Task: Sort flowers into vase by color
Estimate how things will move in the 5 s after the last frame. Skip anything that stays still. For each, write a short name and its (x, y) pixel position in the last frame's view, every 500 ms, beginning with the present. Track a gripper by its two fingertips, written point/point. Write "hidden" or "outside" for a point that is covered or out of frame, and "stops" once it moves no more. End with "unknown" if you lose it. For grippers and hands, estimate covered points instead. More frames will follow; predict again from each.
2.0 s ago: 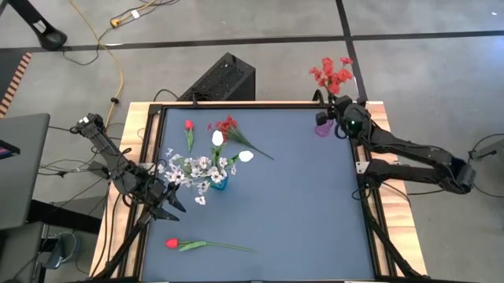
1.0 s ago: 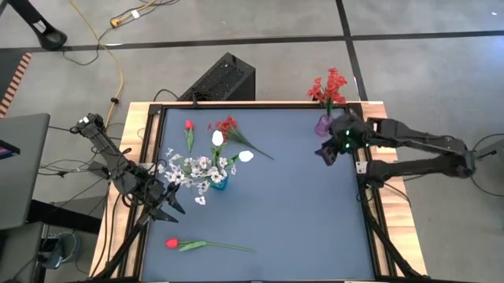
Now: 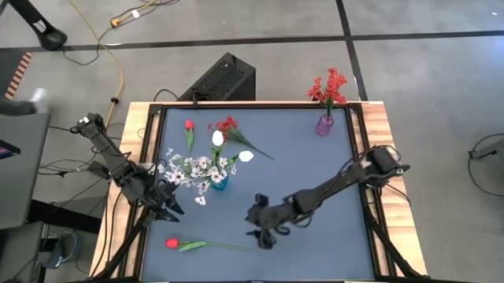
red tulip: (202, 245) (202, 245) (202, 245) (202, 245) (210, 246) (230, 244) (253, 241) (253, 241) (255, 241) (272, 216) (300, 153)
robot's left gripper: (183, 215)/(179, 221) (183, 215)/(179, 222) (185, 213)/(180, 220) (190, 204)/(186, 212) (190, 215)/(186, 223) stops
robot's right gripper: (247, 234)/(246, 220) (222, 246)/(220, 232) (208, 249)/(208, 234) (211, 253)/(211, 240) (211, 244)/(211, 242) (234, 242)/(234, 242) (259, 243)/(260, 237) (257, 246)/(259, 236) (261, 243)/(261, 243) (277, 213)/(277, 213) (300, 156)/(300, 156)

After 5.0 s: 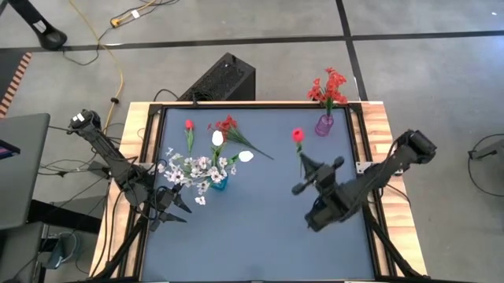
red tulip: (300, 153) (326, 135) (352, 117) (378, 99) (366, 105) (351, 116) (331, 131) (297, 141) (332, 116) (373, 97) (373, 90)
robot's right gripper: (300, 156)/(300, 156) (334, 127)/(334, 127) (356, 113)/(356, 113) (369, 107)/(369, 107) (358, 114)/(358, 114) (345, 130)/(345, 130) (325, 145)/(325, 145) (296, 149)/(296, 149) (328, 126)/(328, 126) (362, 105)/(362, 105) (363, 96)/(363, 96)

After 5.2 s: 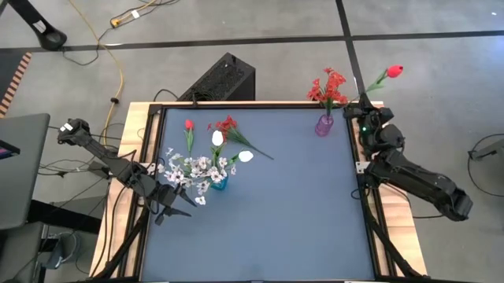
red tulip: (373, 87) (362, 87) (349, 96) (345, 98) (341, 100) stops
robot's left gripper: (196, 208)/(192, 216) (196, 208)/(192, 216) (196, 208)/(192, 216) (196, 208)/(192, 216) (196, 207)/(191, 215) (178, 208)/(177, 214) (175, 193)/(176, 199) (163, 203)/(159, 208) (152, 123)/(152, 130) (151, 110)/(154, 116) (193, 115)/(195, 121)
robot's right gripper: (362, 93)/(362, 93) (354, 94)/(354, 94) (344, 96)/(348, 96) (336, 104)/(344, 102) (328, 132)/(335, 128) (310, 149)/(315, 142) (300, 162)/(303, 153) (299, 164)/(301, 155) (295, 162)/(298, 152) (287, 163)/(289, 153) (277, 170)/(279, 160)

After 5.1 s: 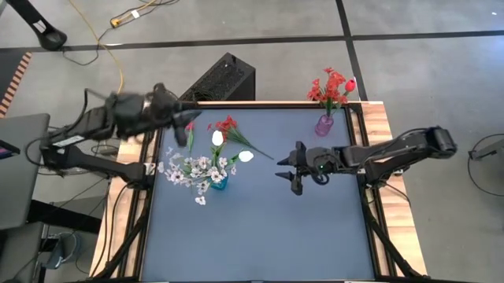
red tulip: (189, 141) (189, 141) (189, 141) (189, 141) (189, 141) (191, 142) (197, 137) (198, 100) (214, 71) (222, 71) (226, 76)
robot's left gripper: (197, 105)/(200, 111) (186, 94)/(191, 96) (183, 133)/(188, 134) (187, 151)/(192, 153) (184, 153)/(192, 156) (189, 155)/(195, 157) (193, 151)/(193, 151) (197, 112)/(197, 112) (208, 73)/(208, 73) (224, 77)/(224, 77) (231, 86)/(231, 86)
robot's right gripper: (275, 174)/(277, 164) (276, 191)/(277, 180) (281, 202)/(280, 190) (282, 203)/(281, 192) (283, 202)/(282, 191) (282, 199)/(281, 188) (281, 199)/(280, 188) (281, 199)/(280, 187) (276, 183)/(277, 172) (262, 121)/(267, 108) (247, 101)/(250, 88)

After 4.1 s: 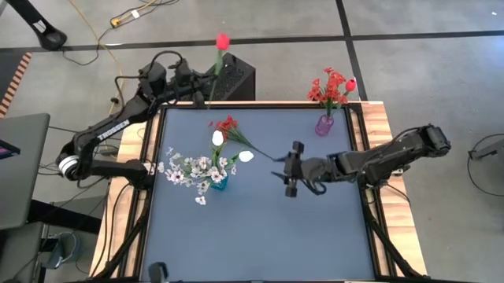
red tulip: (218, 66) (222, 72) (227, 77) (233, 85) (249, 99) (274, 115) (315, 121) (323, 107) (324, 100) (321, 101) (320, 104)
robot's left gripper: (215, 75)/(215, 75) (226, 80)/(226, 80) (231, 87)/(231, 87) (232, 91)/(232, 91) (233, 91)/(233, 92) (208, 81)/(209, 87) (206, 101)/(208, 105) (207, 117)/(209, 121) (209, 121)/(211, 125) stops
robot's right gripper: (272, 174)/(274, 163) (261, 113)/(265, 99) (242, 100)/(244, 88) (228, 100)/(230, 90) (235, 94)/(235, 93) (271, 124)/(271, 123) (319, 127)/(319, 126) (327, 107)/(327, 107) (325, 101)/(326, 101) (326, 103)/(327, 103) (322, 107)/(324, 105)

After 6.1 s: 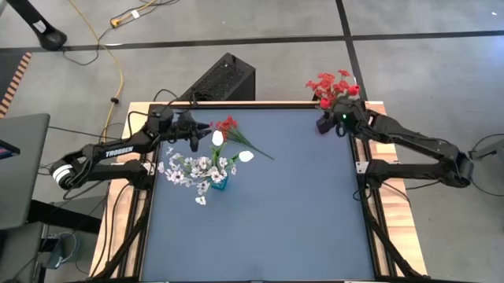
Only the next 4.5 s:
red flower bunch: (235, 135) (235, 135) (235, 135) (235, 135) (235, 136) (235, 136) (239, 138) (263, 148) (287, 158) (301, 164)
robot's left gripper: (210, 126)/(211, 130) (210, 129)/(212, 133) (209, 136)/(210, 140) (209, 137)/(210, 141) (209, 137)/(210, 141) (208, 144)/(209, 148) stops
robot's right gripper: (323, 111)/(334, 106) (321, 130)/(329, 123) (305, 163)/(308, 154) (268, 170)/(273, 160) (249, 152)/(255, 144) (245, 148)/(251, 140) (245, 147)/(248, 142) (254, 145)/(254, 144) (289, 173)/(289, 173) (308, 164)/(308, 163)

